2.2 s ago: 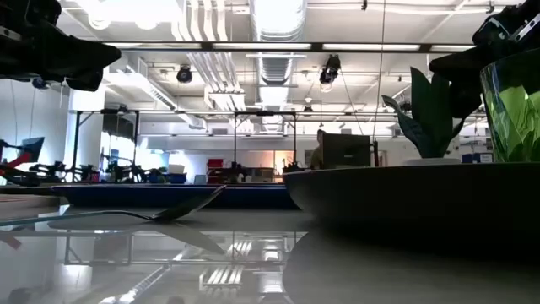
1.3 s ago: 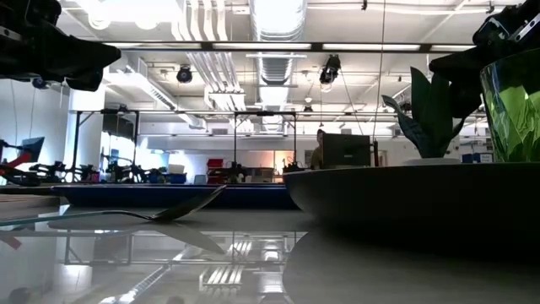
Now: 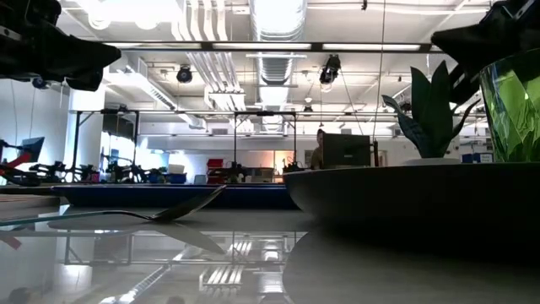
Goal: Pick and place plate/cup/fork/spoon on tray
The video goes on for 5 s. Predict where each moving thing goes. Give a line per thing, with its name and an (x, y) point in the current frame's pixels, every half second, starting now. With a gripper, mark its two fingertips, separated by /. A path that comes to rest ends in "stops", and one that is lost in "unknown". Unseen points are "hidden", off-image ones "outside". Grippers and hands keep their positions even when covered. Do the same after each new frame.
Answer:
robot's left gripper: (115, 56)/(113, 55) outside outside stops
robot's right gripper: (421, 62)/(421, 62) (421, 59)/(421, 59) (414, 64)/(414, 64) (412, 27)/(412, 27) (361, 8)/(361, 8) (311, 28)/(311, 28) (321, 98)/(321, 98) (327, 162)/(327, 162) (317, 161)/(311, 161) (296, 153)/(290, 153) (310, 160)/(302, 160)

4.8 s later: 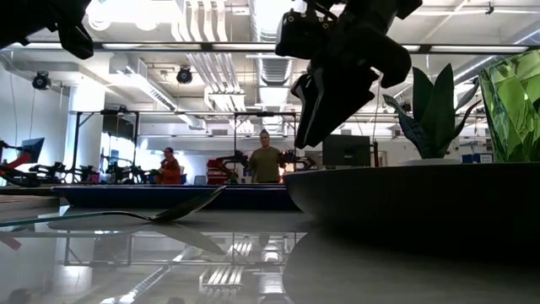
dark round plate: (426, 207) (426, 207) (426, 207) (406, 206) (409, 204) (395, 122) (349, 55) (278, 116) (272, 149) (279, 171) (277, 184)
robot's right gripper: (292, 153)/(287, 153) (309, 174)/(301, 173) (314, 201)/(304, 198) (316, 208)/(315, 208) (325, 182)/(324, 182) (318, 148)/(317, 148) (298, 102)/(298, 102) (285, 113)/(285, 113) (286, 145)/(286, 145) (287, 153)/(287, 153) (287, 156)/(290, 154)

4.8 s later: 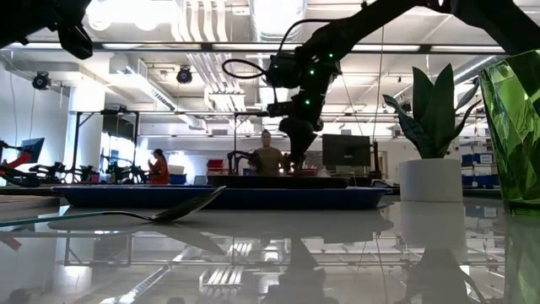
robot's left gripper: outside outside outside outside outside outside outside outside (137, 0)/(137, 0) (46, 79)/(46, 79) (51, 158)/(51, 153)
robot's right gripper: (288, 161)/(290, 160) (279, 129)/(283, 129) (252, 73)/(252, 73) (205, 138)/(205, 138) (218, 178)/(218, 178) (237, 143)/(237, 143) (284, 58)/(284, 58) (342, 28)/(342, 28) (353, 18)/(353, 18) (355, 21)/(355, 21) (356, 24)/(356, 24)

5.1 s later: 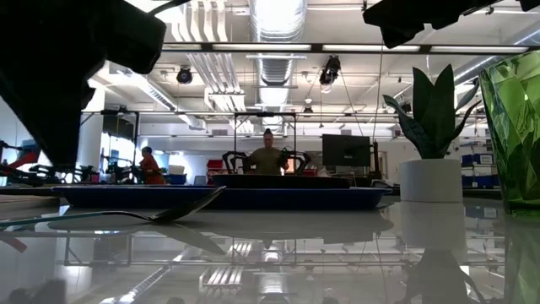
metal spoon with teal handle: (114, 211) (114, 211) (113, 211) (111, 211) (117, 168) (137, 129) (157, 133) (145, 159) (142, 177) (158, 181) (152, 187)
robot's left gripper: (67, 164)/(68, 156) (101, 186)/(99, 184) (104, 210)/(97, 211) (98, 218)/(96, 218) (101, 182)/(101, 182) (171, 95)/(171, 95) (171, 133)/(171, 133) (142, 168)/(142, 168) (154, 176)/(154, 176) (163, 182)/(163, 182) (158, 187)/(160, 187)
robot's right gripper: (356, 24)/(356, 24) (357, 28)/(357, 28) (358, 30)/(358, 30) (359, 33)/(359, 33) (359, 35)/(359, 35) (360, 33)/(360, 33) (382, 42)/(381, 42) (392, 36)/(392, 36) stops

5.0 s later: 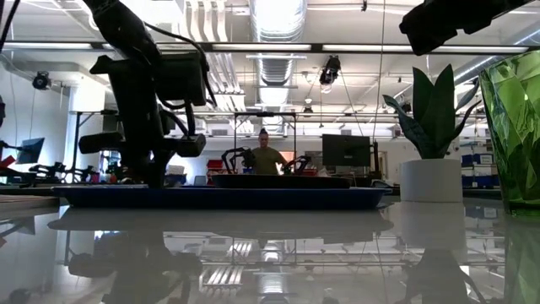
robot's left gripper: (158, 187)/(160, 187) (157, 185)/(159, 185) (183, 133)/(184, 133) (218, 53)/(219, 52) (220, 51)/(221, 50) (220, 51)/(220, 50) stops
robot's right gripper: (393, 34)/(393, 34) (393, 35)/(393, 35) (388, 18)/(388, 18) outside outside outside outside outside outside outside outside

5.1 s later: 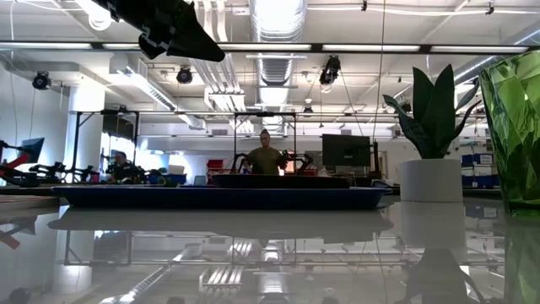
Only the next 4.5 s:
beige fork: hidden hidden hidden (289, 30) (229, 87) (212, 139) (195, 160) (184, 174) (185, 175) hidden
robot's left gripper: (218, 54)/(219, 54) (212, 38)/(213, 37) (190, 23)/(190, 22) (178, 21)/(178, 19) (177, 19)/(177, 17) (163, 16)/(163, 14) (157, 15)/(157, 13) stops
robot's right gripper: outside outside outside (248, 22)/(250, 25) (206, 71)/(208, 73) (197, 118)/(200, 120) (179, 135)/(181, 136) (178, 151)/(181, 153) (177, 150)/(184, 154) (174, 117)/(188, 126)

